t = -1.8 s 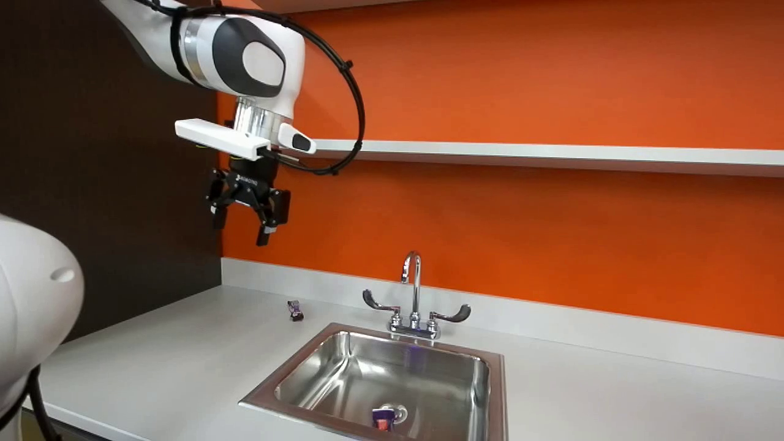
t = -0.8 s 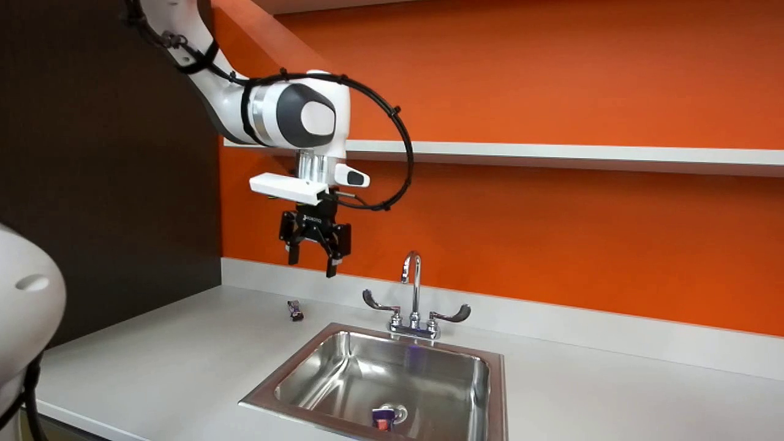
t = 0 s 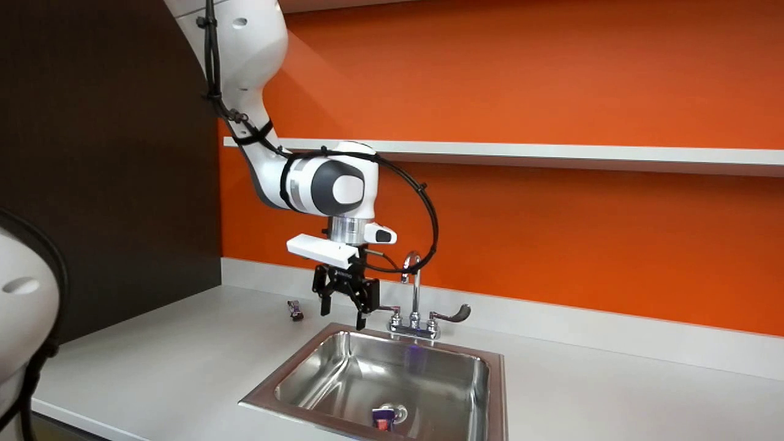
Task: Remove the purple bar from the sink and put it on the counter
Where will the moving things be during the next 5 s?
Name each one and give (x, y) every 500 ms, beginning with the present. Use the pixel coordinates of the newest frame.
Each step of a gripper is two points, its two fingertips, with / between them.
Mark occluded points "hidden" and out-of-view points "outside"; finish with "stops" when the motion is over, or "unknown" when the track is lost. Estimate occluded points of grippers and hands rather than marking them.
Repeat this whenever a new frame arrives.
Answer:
gripper: (361, 328)/(326, 316) (372, 363)/(337, 350) (381, 387)/(346, 372) (391, 408)/(357, 391) (399, 414)/(364, 397) (399, 414)/(364, 397) (402, 424)/(365, 409) (409, 429)/(371, 418) (407, 431)/(369, 422) stops

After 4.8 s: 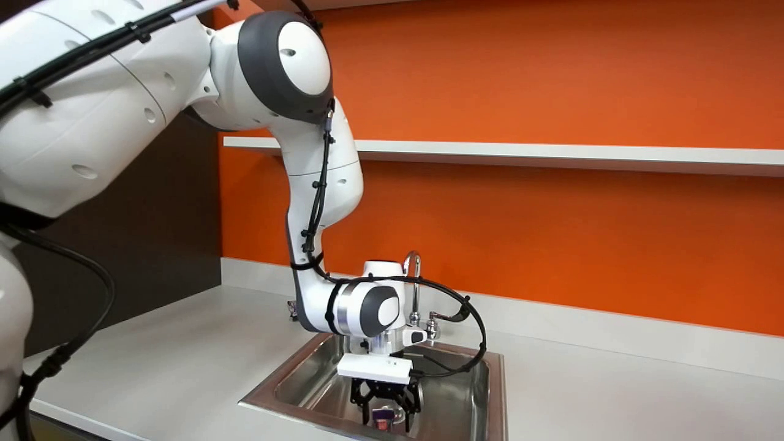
purple snack bar: (382, 426) (382, 426) (382, 426) (382, 426) (382, 427) (382, 423) (375, 403) (355, 376) (328, 350) (284, 343) (252, 360)
gripper: (407, 429)/(367, 424) (402, 428)/(363, 424) (403, 431)/(363, 427) (398, 435)/(369, 432) (391, 435)/(375, 433) (391, 433)/(376, 431) (389, 403)/(375, 402) (370, 373)/(356, 372) (343, 348)/(329, 347) (296, 341)/(282, 343) (260, 360)/(245, 362)

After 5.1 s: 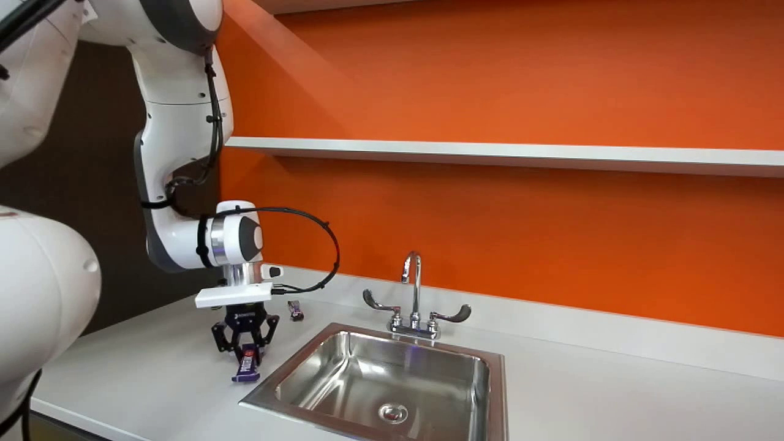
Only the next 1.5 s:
gripper: (259, 362)/(244, 364) (268, 355)/(236, 360) (265, 343)/(225, 343) (257, 344)/(217, 339)

